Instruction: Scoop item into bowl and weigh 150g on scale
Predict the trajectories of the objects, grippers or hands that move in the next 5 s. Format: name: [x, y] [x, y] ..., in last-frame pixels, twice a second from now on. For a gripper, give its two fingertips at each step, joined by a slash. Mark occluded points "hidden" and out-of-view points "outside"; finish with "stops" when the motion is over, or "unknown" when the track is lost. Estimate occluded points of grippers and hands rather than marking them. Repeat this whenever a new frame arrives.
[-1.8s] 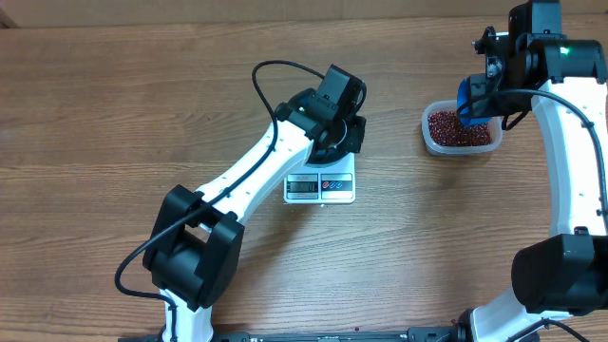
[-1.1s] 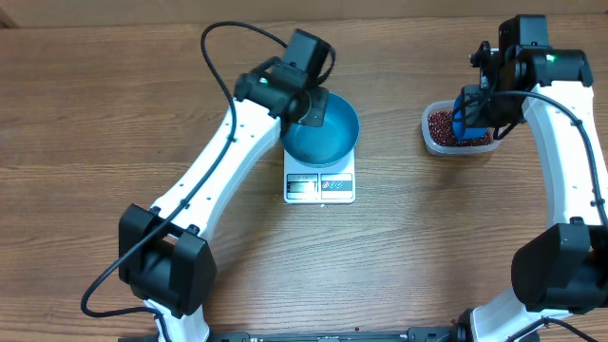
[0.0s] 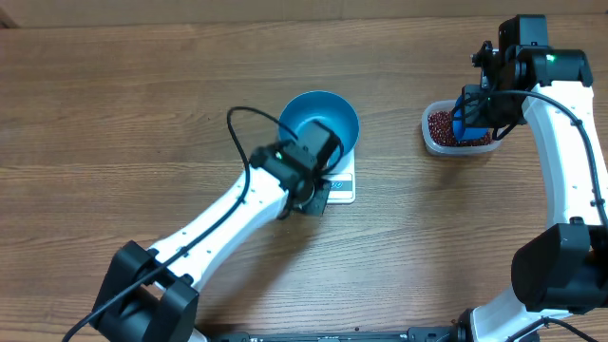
robot's left gripper: [306, 198]/[306, 198] [290, 189]/[314, 195] [284, 182]/[328, 192] stops
robot's right gripper: [472, 119]/[472, 119] [472, 121]/[472, 121] [484, 113]/[484, 113] [475, 126]/[475, 126] [463, 137]/[463, 137] [451, 141]/[467, 142] [459, 132]/[493, 135] [463, 137]/[491, 144] [442, 134]/[488, 140] [442, 139]/[466, 140] [455, 146]/[473, 148]

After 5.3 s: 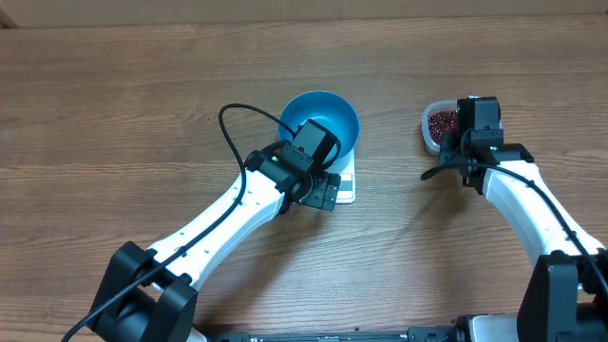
robot's right gripper: [457, 146]/[469, 147] [458, 138]/[469, 140] [457, 136]/[470, 137] [460, 130]/[468, 131] [466, 130]/[466, 130] [477, 115]/[477, 115] [470, 131]/[470, 131] [452, 138]/[452, 138] [447, 137]/[447, 137] [462, 131]/[462, 131] [481, 130]/[481, 130]

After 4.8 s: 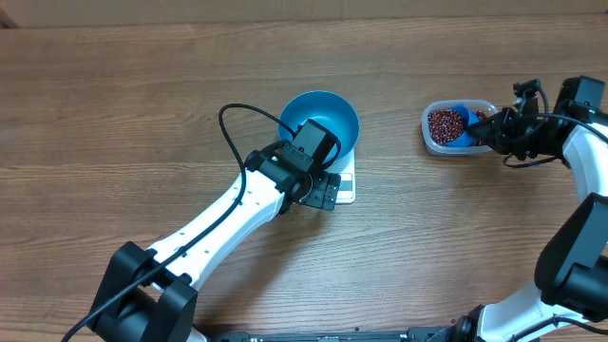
blue measuring scoop: [464, 126] [492, 123] [499, 105] [496, 93] [450, 89] [375, 84] [348, 84] [344, 87] [338, 88] [334, 81] [332, 72]
robot's right gripper: [470, 131]/[470, 131] [506, 127]/[506, 127] [516, 114]/[516, 114] [520, 104]/[520, 104] [465, 99]/[465, 99] [389, 90]/[389, 90] [366, 90]/[366, 90] [359, 85]/[359, 85] [351, 87]/[351, 87] [339, 91]/[339, 91] [344, 81]/[344, 81]

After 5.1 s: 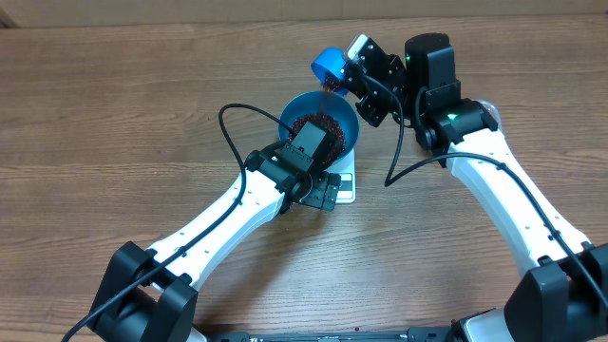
blue measuring scoop: [332, 70] [335, 68] [340, 73] [376, 93] [417, 124] [427, 143] [453, 175] [493, 169] [494, 128] [480, 125] [476, 124]
robot's right gripper: [345, 80]/[345, 80] [346, 81]/[346, 81] [344, 86]/[344, 86] [390, 75]/[393, 75] [439, 95]/[439, 95] [439, 115]/[439, 115] [458, 141]/[458, 141] [503, 134]/[503, 134] [501, 93]/[502, 93] [480, 102]/[480, 102] [461, 111]/[483, 113]

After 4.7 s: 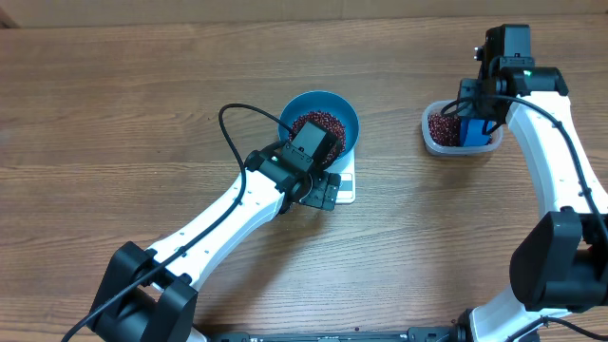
robot's right gripper: [467, 106]/[483, 107] [462, 110]/[482, 112] [464, 112]/[477, 113] [465, 117]/[476, 118] [467, 114]/[475, 115] [469, 115]/[473, 115] [471, 117]/[472, 118] [472, 119]/[472, 119] [477, 112]/[477, 112] [483, 109]/[483, 109] [464, 122]/[464, 122]

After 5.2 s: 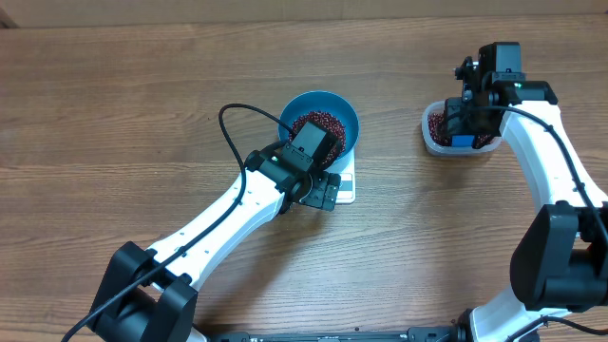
blue measuring scoop: [463, 126] [457, 127] [460, 124] [471, 114] [483, 103] [456, 93] [419, 84] [391, 81] [368, 83] [352, 88] [341, 94]
robot's right gripper: [454, 123]/[454, 123] [456, 118]/[456, 118] [473, 118]/[473, 118] [486, 114]/[486, 114] [511, 106]/[512, 106] [504, 90]/[504, 90] [451, 79]/[451, 79] [405, 68]/[405, 68] [383, 72]/[383, 72] [364, 81]/[364, 81] [345, 93]/[345, 93]

